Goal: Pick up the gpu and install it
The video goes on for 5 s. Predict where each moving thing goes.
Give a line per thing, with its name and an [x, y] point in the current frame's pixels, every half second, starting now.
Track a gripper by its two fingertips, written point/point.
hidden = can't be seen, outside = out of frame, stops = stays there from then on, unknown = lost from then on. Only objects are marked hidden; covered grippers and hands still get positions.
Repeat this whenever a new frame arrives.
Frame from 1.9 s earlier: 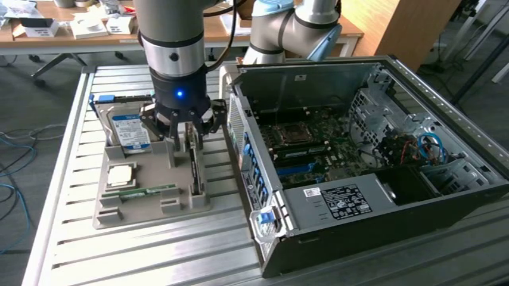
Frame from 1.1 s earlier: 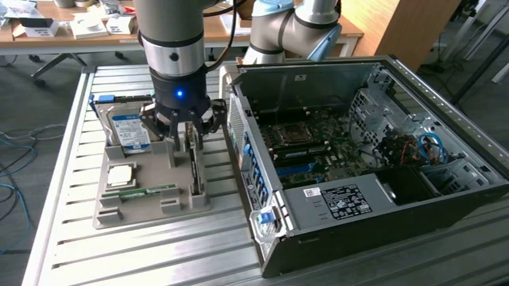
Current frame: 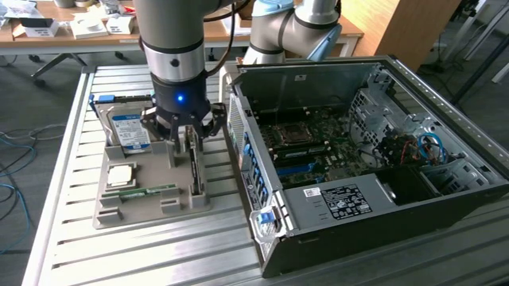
gripper: [200, 150]/[179, 152] [200, 152]/[180, 154] [201, 152]/[180, 154] [201, 153]/[181, 155] [201, 154]/[181, 156] [201, 154]/[182, 156] [202, 157]/[182, 159] [202, 159]/[182, 161] stops

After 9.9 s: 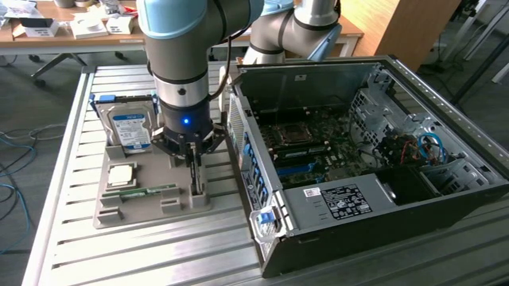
black graphics card: [194, 164] [194, 164] [194, 164] [194, 162] [193, 159] [192, 156] [192, 153] [191, 149] [190, 144] [190, 138] [189, 132]
gripper: [198, 164]/[189, 165] [198, 164]/[189, 165] [198, 164]/[189, 165] [198, 161]/[189, 162] [197, 158]/[189, 159] [197, 154]/[188, 155] [197, 150]/[188, 151] [196, 145]/[187, 146] [196, 140]/[187, 141] [195, 134]/[186, 135] [195, 128]/[185, 129]

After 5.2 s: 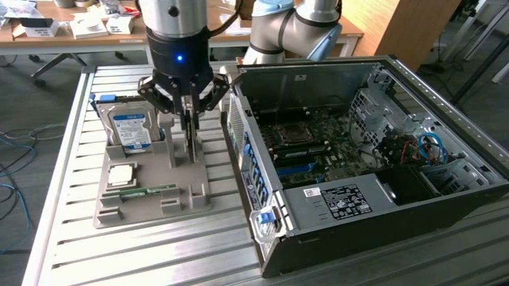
black graphics card: [189, 130] [189, 124] [189, 118] [188, 112] [188, 108] [188, 103] [188, 99] [188, 95] [187, 92] [187, 88] [186, 84]
gripper: [195, 126]/[185, 127] [194, 120]/[184, 120] [194, 114]/[184, 114] [194, 108]/[183, 109] [193, 103]/[182, 103] [193, 99]/[182, 99] [193, 95]/[182, 96] [192, 92]/[181, 92] [192, 88]/[181, 88] [192, 84]/[180, 84] [191, 79]/[180, 80]

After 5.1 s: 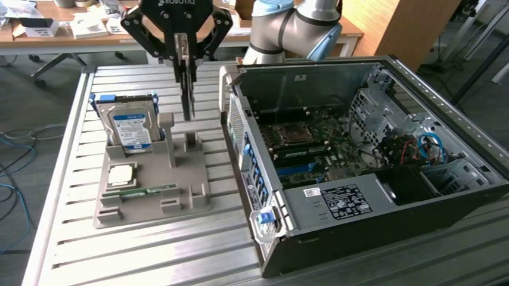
black graphics card: [186, 83] [186, 80] [186, 78] [185, 76] [187, 74] [192, 74] [202, 73] [213, 73] [224, 72] [232, 72] [240, 71]
gripper: [191, 78]/[180, 79] [191, 74]/[179, 74] [191, 71]/[179, 72] [191, 71]/[179, 71] [193, 71]/[182, 71] [199, 71]/[187, 71] [209, 70]/[197, 70] [219, 69]/[208, 69] [229, 68]/[217, 69] [237, 68]/[226, 68] [245, 67]/[234, 67]

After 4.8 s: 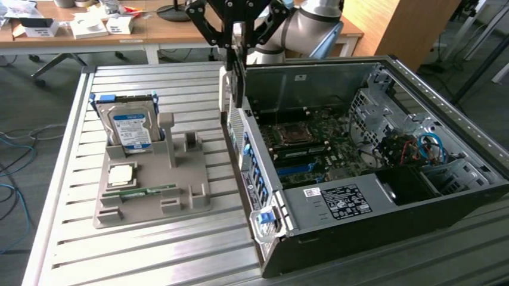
black graphics card: [237, 71] [244, 71] [251, 71] [259, 71] [266, 70] [272, 70] [279, 69] [285, 69] [291, 69] [297, 69] [302, 68]
gripper: [241, 67]/[231, 68] [249, 67]/[238, 67] [255, 67]/[245, 67] [262, 66]/[252, 66] [269, 66]/[259, 66] [275, 65]/[265, 65] [281, 65]/[271, 65] [287, 64]/[278, 65] [293, 64]/[284, 64] [298, 64]/[289, 64] [303, 63]/[294, 64]

